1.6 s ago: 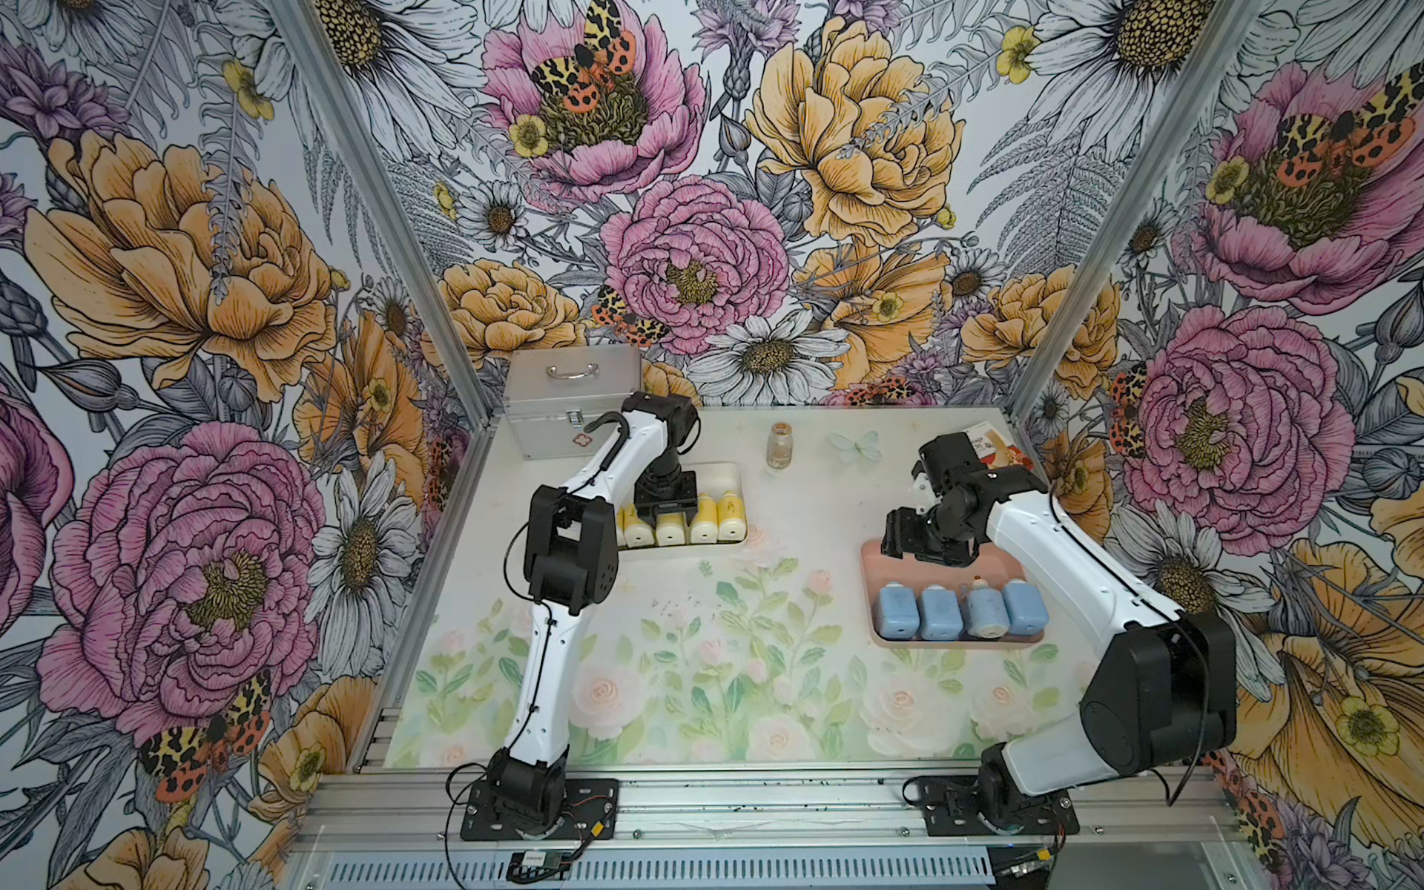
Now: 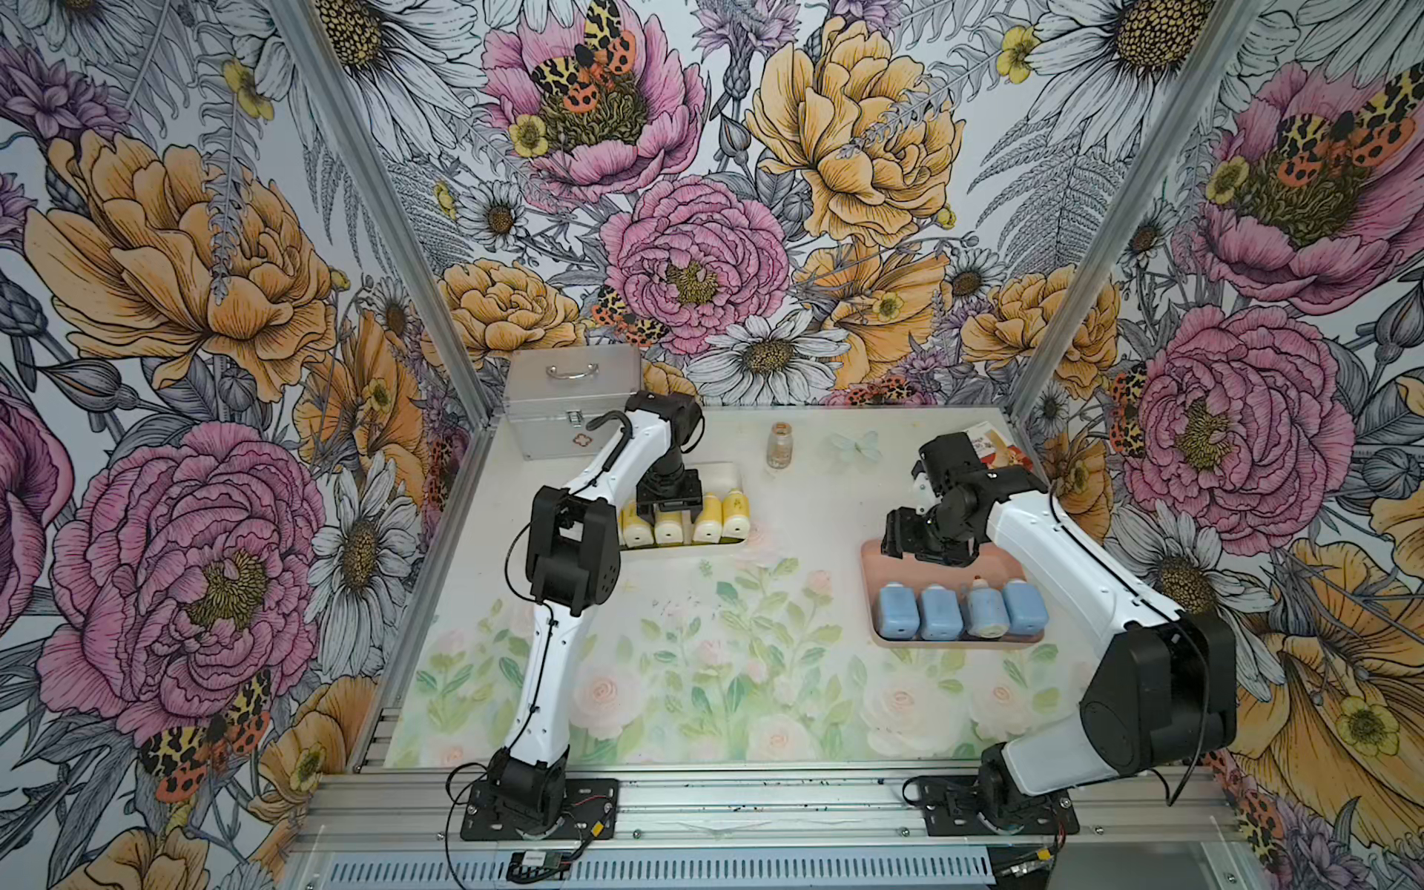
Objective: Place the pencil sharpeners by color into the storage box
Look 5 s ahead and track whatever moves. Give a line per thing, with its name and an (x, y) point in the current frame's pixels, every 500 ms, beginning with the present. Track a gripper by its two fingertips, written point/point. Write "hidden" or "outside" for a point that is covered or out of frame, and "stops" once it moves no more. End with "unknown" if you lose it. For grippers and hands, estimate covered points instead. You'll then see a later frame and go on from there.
right gripper: (883, 550)/(890, 525) (882, 550)/(888, 525) (881, 550)/(888, 525) (875, 551)/(882, 526) (813, 558)/(821, 535) (783, 554)/(792, 534) stops

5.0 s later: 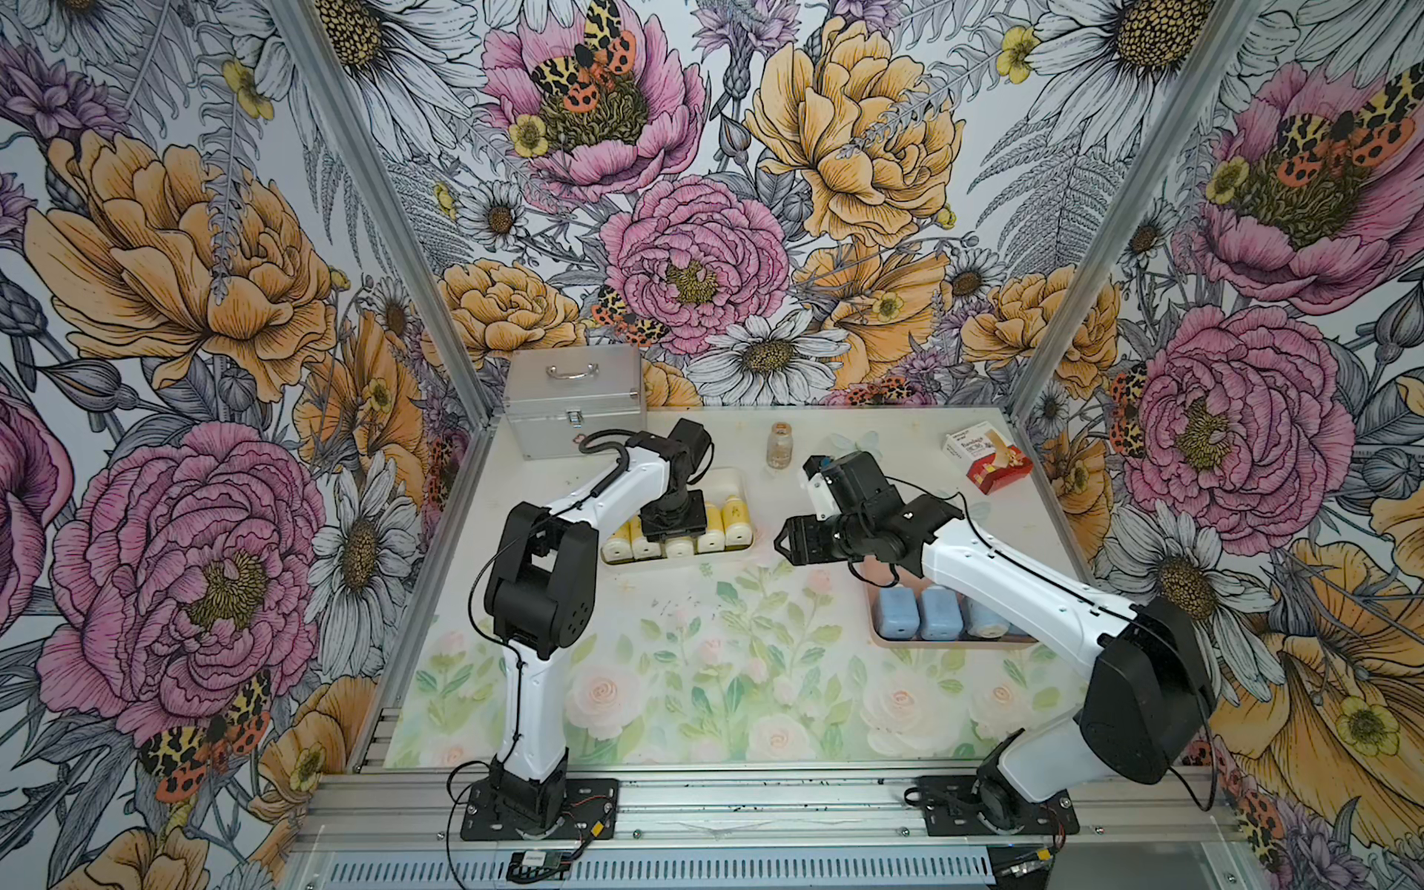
left gripper: (656, 538)/(699, 532) (656, 538)/(699, 532) (652, 530)/(701, 521) (647, 523)/(696, 514) (647, 523)/(696, 514) (643, 510)/(694, 498) (634, 498)/(666, 485) (570, 507)/(592, 494) (536, 527)/(545, 510) (543, 543)/(552, 516) (546, 532)/(565, 510)
right gripper: (777, 550)/(788, 530) (777, 550)/(788, 530) (774, 550)/(785, 530) (770, 552)/(781, 532) (770, 552)/(781, 532) (770, 552)/(781, 532) (820, 524)/(820, 502) (863, 525)/(861, 496) (894, 547)/(899, 514) (908, 545)/(917, 510) (914, 547)/(925, 513)

